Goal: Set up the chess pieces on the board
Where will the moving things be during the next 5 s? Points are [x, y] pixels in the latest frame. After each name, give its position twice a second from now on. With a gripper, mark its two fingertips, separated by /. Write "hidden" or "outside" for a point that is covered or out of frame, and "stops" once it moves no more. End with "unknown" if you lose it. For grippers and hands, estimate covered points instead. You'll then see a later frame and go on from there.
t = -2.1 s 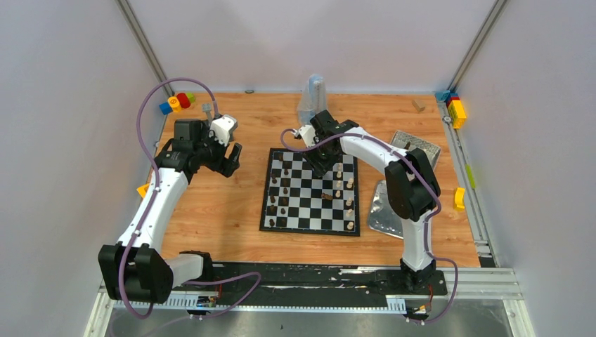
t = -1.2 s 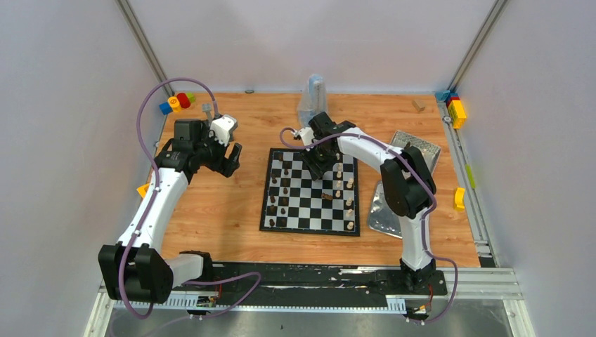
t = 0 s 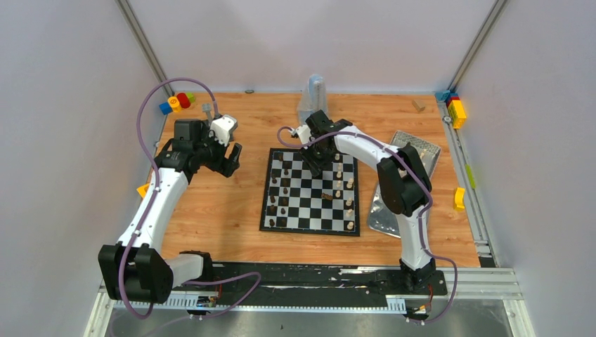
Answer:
dark pawn: [316, 174] [317, 173] [317, 171] [312, 169] [307, 168] [305, 166] stops
robot's left gripper: [218, 153]/[238, 165] [218, 153]/[238, 165] [219, 153]/[239, 165] [245, 156]/[258, 168] [287, 155]/[291, 161] [300, 164]/[302, 165] stops
robot's right gripper: [315, 175]/[320, 170] [318, 175]/[322, 171] [320, 175]/[322, 172] [315, 175]/[316, 172] [306, 171]/[306, 167] stops

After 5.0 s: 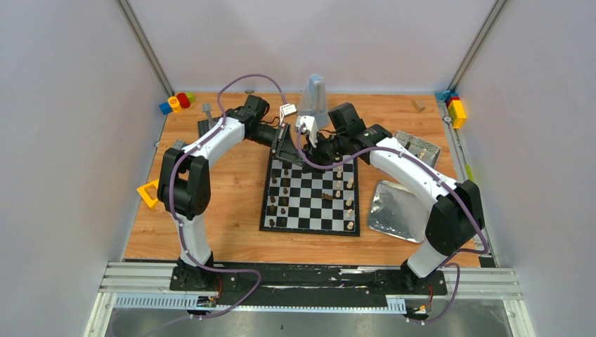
dark pawn: [303, 166] [292, 165] [280, 141] [285, 147] [290, 152] stops
robot's left gripper: [304, 164]/[304, 164] [292, 162]/[293, 162] [279, 138]/[280, 139] [287, 145]/[288, 145] [292, 148]/[293, 149] [291, 151]/[292, 152] [291, 152]/[292, 153] [291, 153]/[292, 154] [289, 152]/[292, 155] [285, 148]/[293, 157] [265, 133]/[278, 144]
robot's right gripper: [303, 170]/[304, 166] [316, 175]/[323, 159] [327, 179]/[335, 164] [329, 174]/[338, 159] [330, 176]/[339, 161] [330, 176]/[339, 161] [330, 176]/[339, 161] [330, 177]/[338, 161] [330, 177]/[338, 162] [328, 181]/[336, 168] [322, 203]/[328, 188]

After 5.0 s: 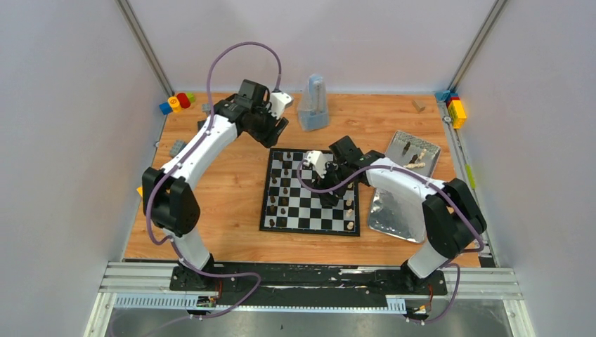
tall dark chess piece: [327, 196] [327, 196] [327, 196] [327, 195] [311, 175] [304, 166] [304, 165] [304, 164] [309, 158] [314, 151] [313, 150]
robot's left gripper: [265, 133]/[277, 144] [259, 141]/[272, 153] [259, 140]/[272, 152] [255, 139]/[269, 149] [275, 148]/[285, 152] [298, 162]/[302, 161] [303, 165]/[306, 163] [305, 164]/[306, 163] [306, 160]/[306, 160] [309, 150]/[309, 151] [310, 145]/[310, 146]
robot's right gripper: [322, 203]/[328, 188] [328, 204]/[334, 190] [327, 200]/[330, 192] [327, 198]/[329, 194] [314, 180]/[315, 177] [308, 169]/[309, 166] [307, 168]/[308, 164] [307, 167]/[308, 164] [315, 158]/[322, 146] [317, 150]/[320, 143] [316, 153]/[317, 149]

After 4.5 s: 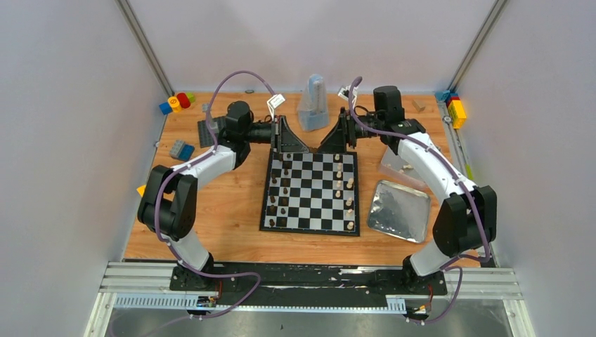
tall dark chess piece: [314, 151] [313, 150] [312, 150] [312, 150] [312, 150] [314, 151] [308, 170] [305, 183] stops
robot's left gripper: [309, 150]/[310, 150] [310, 145]/[310, 146] [310, 146]/[310, 147] [311, 148]/[311, 149] [311, 151]/[311, 152] [303, 148]/[306, 156] [254, 137]/[268, 148] [234, 133]/[254, 145] [233, 135]/[253, 146] [232, 135]/[252, 146] [249, 143]/[264, 158]
robot's right gripper: [317, 150]/[320, 143] [316, 153]/[317, 149] [315, 151]/[315, 149] [315, 149]/[315, 148] [315, 148]/[315, 148] [319, 149]/[319, 148] [309, 171]/[310, 170] [308, 187]/[309, 185] [308, 187]/[309, 184] [305, 189]/[309, 180] [330, 163]/[338, 155]

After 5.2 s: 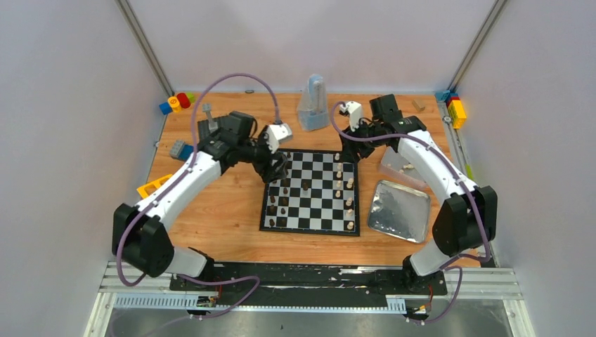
tall dark chess piece: [305, 185] [305, 185] [305, 185] [305, 185] [305, 183] [279, 164] stops
robot's left gripper: [276, 156]/[285, 175] [304, 173]/[304, 192] [307, 177]/[306, 191] [307, 184]/[306, 189] [307, 186]/[307, 186] [284, 160]/[284, 160] [272, 161]/[272, 161] [275, 162]/[275, 162] [277, 163]/[277, 163] [275, 162]/[278, 165] [275, 154]/[281, 161]

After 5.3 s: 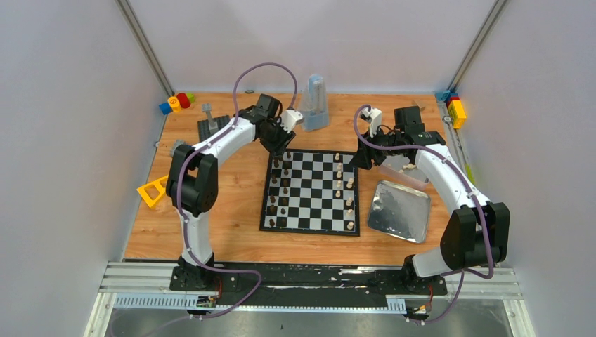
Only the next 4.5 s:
robot's left gripper: [277, 147]/[284, 155] [278, 153]/[284, 158] [283, 154]/[284, 155] [280, 152]/[282, 153] [279, 151]/[281, 153] [272, 139]/[283, 149] [271, 124]/[284, 136] [272, 128]/[284, 141] stops
robot's right gripper: [350, 163]/[356, 158] [350, 163]/[356, 158] [350, 164]/[356, 158] [350, 164]/[356, 158] [350, 164]/[356, 158] [368, 157]/[377, 153] [409, 157]/[421, 156] [412, 155]/[422, 155] [412, 157]/[419, 157] [413, 149]/[416, 149]

